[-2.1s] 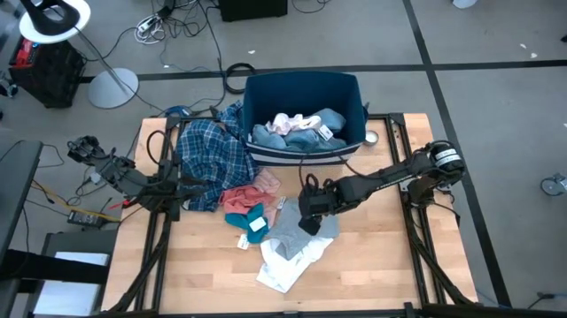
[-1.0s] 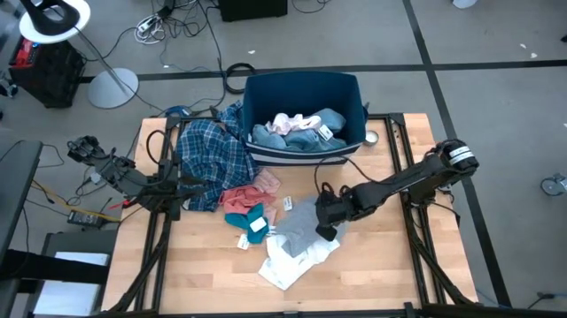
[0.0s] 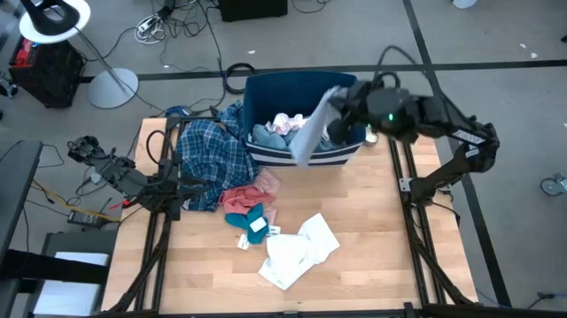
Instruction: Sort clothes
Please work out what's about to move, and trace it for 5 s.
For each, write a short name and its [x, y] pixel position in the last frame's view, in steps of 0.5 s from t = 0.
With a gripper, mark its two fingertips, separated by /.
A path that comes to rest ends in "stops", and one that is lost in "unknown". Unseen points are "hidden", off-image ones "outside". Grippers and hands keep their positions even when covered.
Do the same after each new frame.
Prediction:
robot's left gripper: [209, 183]/[209, 189] [209, 183]/[209, 190] [209, 183]/[209, 190] [209, 183]/[209, 190] [209, 182]/[209, 189] [209, 176]/[209, 183] [212, 178]/[213, 184] [211, 169]/[212, 176] [213, 165]/[215, 170] [213, 156]/[217, 160] [219, 157]/[225, 163]
robot's right gripper: [330, 100]/[330, 100] [328, 100]/[328, 100] [308, 129]/[308, 129] [303, 132]/[306, 130] [306, 122]/[314, 118] [324, 120]/[331, 115] [331, 172]/[339, 165] [314, 213]/[321, 207] [314, 222]/[318, 216] [317, 226]/[319, 220] [319, 231]/[321, 225]

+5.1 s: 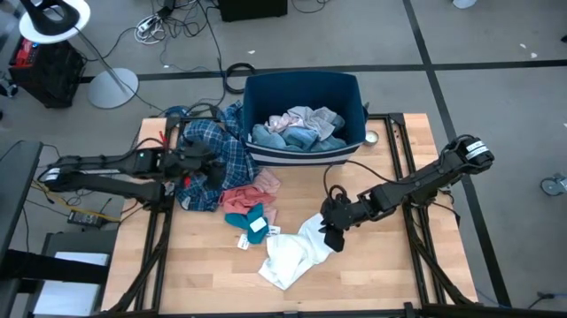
blue plaid shirt: [215, 159] [215, 159] [215, 159] [215, 160] [217, 150] [225, 130] [242, 97] [256, 115] [269, 133] [272, 133] [275, 132]
robot's left gripper: [220, 155]/[228, 162] [224, 158]/[232, 164] [216, 164]/[224, 166] [226, 164]/[226, 164] [215, 136]/[215, 136] [207, 95]/[207, 95] [249, 42]/[249, 42] [302, 84]/[302, 84] [308, 111]/[308, 111] [309, 131]/[310, 132] [308, 129]/[313, 135]

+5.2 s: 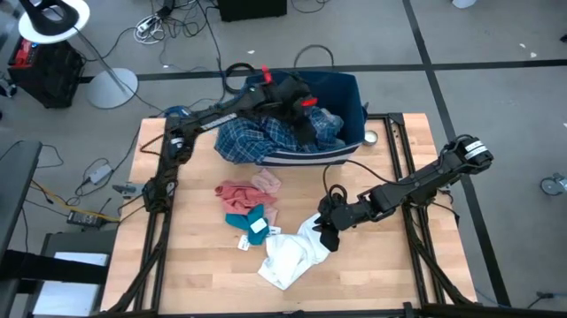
blue plaid shirt: [276, 132] [277, 128] [278, 125] [279, 125] [280, 125] [278, 123] [274, 117] [278, 123] [280, 128] stops
robot's left gripper: [307, 118]/[311, 125] [273, 98]/[277, 106] [235, 126]/[240, 134] [227, 139]/[232, 144] [230, 138]/[236, 143] [247, 125]/[247, 125] [245, 80]/[245, 80] [301, 83]/[301, 83] [314, 114]/[314, 114] [308, 133]/[309, 133] [309, 124]/[313, 128]

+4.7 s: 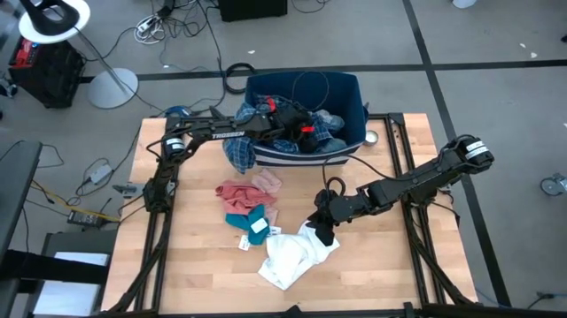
blue plaid shirt: [274, 130] [280, 130] [280, 129] [281, 128] [281, 128] [281, 128] [282, 127] [285, 123] [291, 119] [296, 116] [298, 118]
robot's left gripper: [307, 133]/[310, 136] [307, 125]/[310, 130] [299, 106]/[302, 112] [269, 104]/[273, 110] [226, 129]/[230, 135] [227, 156]/[230, 161] [230, 161]/[233, 165] [246, 145]/[249, 150] [248, 109]/[252, 115] [283, 104]/[287, 111] [303, 127]/[307, 132]

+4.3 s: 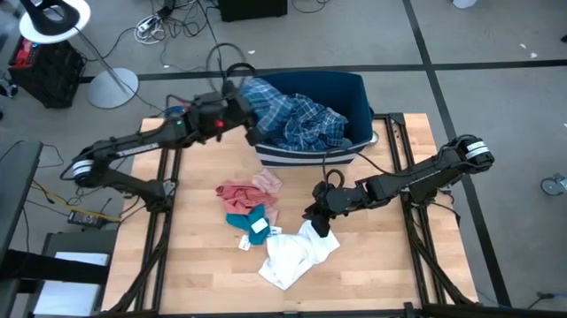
robot's left gripper: [264, 99]/[268, 106] [301, 112]/[305, 117] [306, 133]/[309, 137] [302, 119]/[305, 124] [281, 110]/[283, 116] [259, 154]/[259, 159] [245, 179]/[246, 183] [244, 193]/[244, 197] [243, 200]/[242, 205] [232, 204]/[231, 208] [224, 208]/[223, 212]
robot's right gripper: [303, 217]/[305, 212] [302, 218]/[304, 213] [302, 220]/[304, 215] [302, 220]/[304, 215] [302, 220]/[304, 215] [302, 220]/[304, 215] [301, 216]/[303, 210] [301, 215]/[303, 209] [299, 220]/[300, 214] [267, 209]/[269, 202] [249, 205]/[252, 194]

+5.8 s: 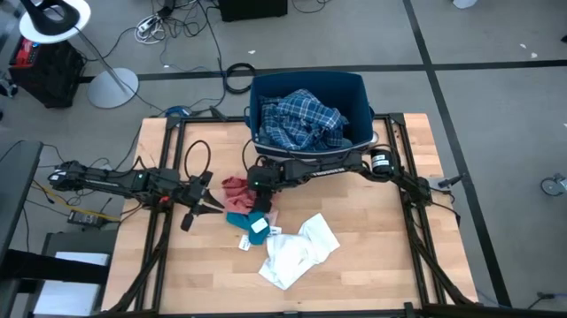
coral red garment: [245, 194] [251, 193] [258, 191] [265, 178] [272, 197] [273, 216] [274, 215] [274, 215] [274, 215] [277, 207] [281, 198]
pale pink socks: [267, 197] [268, 205] [268, 213] [268, 215] hidden hidden hidden hidden hidden hidden [284, 217]
robot's right gripper: [258, 192]/[260, 187] [267, 195]/[267, 195] [271, 183]/[271, 183] [281, 154]/[281, 154] [281, 172]/[282, 170] [286, 187]/[287, 185] [289, 210]/[292, 204] [286, 204]/[291, 197] [283, 214]/[287, 208] [283, 208]/[283, 207] [283, 169]/[283, 169]

